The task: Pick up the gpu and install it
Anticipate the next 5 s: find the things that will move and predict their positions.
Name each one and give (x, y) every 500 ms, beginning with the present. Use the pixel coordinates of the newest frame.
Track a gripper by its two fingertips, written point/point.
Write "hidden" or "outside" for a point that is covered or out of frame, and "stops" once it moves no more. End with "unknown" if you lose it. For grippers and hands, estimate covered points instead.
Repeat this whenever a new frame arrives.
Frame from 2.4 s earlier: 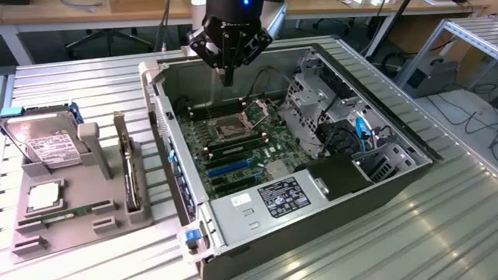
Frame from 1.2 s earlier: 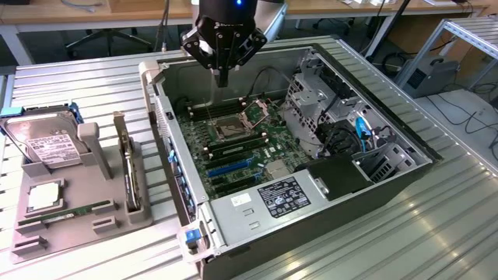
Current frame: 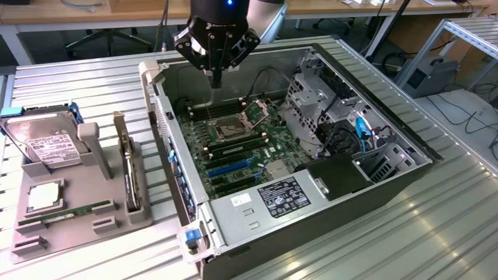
gripper: (215, 85)/(215, 85) (214, 85)/(213, 85) (212, 85)/(212, 85) (210, 85)/(210, 85) (207, 86)/(206, 86) (204, 86)/(204, 86) (201, 87)/(201, 87) (198, 87)/(198, 87) (195, 88)/(194, 88) (190, 89)/(190, 89) (187, 89)/(187, 89)

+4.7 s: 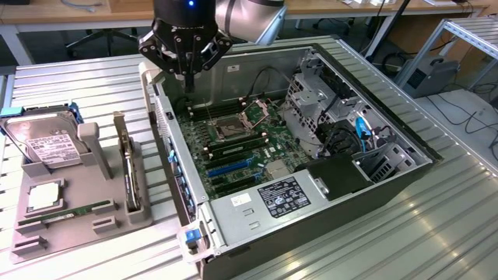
gripper: (189, 89)/(189, 89) (186, 89)/(185, 89) (182, 90)/(182, 90) (178, 91)/(178, 91) (175, 91)/(175, 91) (171, 92)/(171, 92) (167, 92)/(167, 92) (163, 93)/(163, 93) (159, 94)/(158, 94) (154, 95)/(154, 95) (151, 95)/(150, 95)

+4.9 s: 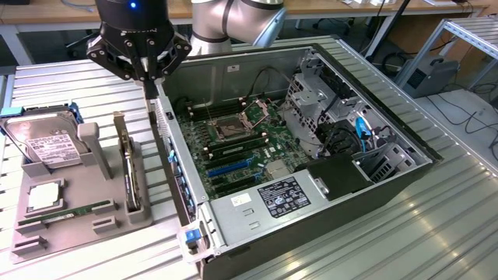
gripper: (151, 95)/(151, 95) (147, 96)/(147, 96) (144, 96)/(144, 96) (141, 97)/(141, 97) (137, 97)/(136, 97) (133, 98)/(133, 98) (127, 99)/(127, 99) (124, 99)/(123, 100) (120, 100)/(119, 100) stops

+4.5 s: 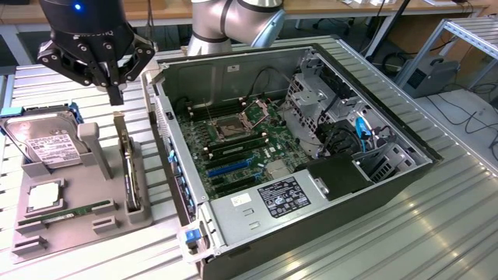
gripper: (118, 101)/(118, 101) (118, 102)/(118, 102) (119, 104)/(118, 104) (119, 106)/(118, 106) (119, 108)/(119, 109) (120, 111)/(120, 112) (121, 114)/(120, 114) (121, 117)/(121, 117) (122, 120)/(121, 120) (122, 124)/(122, 124) (123, 126)/(123, 127)

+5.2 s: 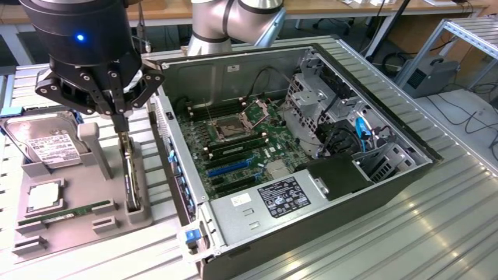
gripper: (123, 128)/(123, 128) (124, 131)/(124, 131) (124, 134)/(124, 134) (125, 134)/(124, 134) (125, 134)/(124, 134) (126, 134)/(123, 134) (134, 132)/(115, 136) (140, 131)/(108, 136) stops

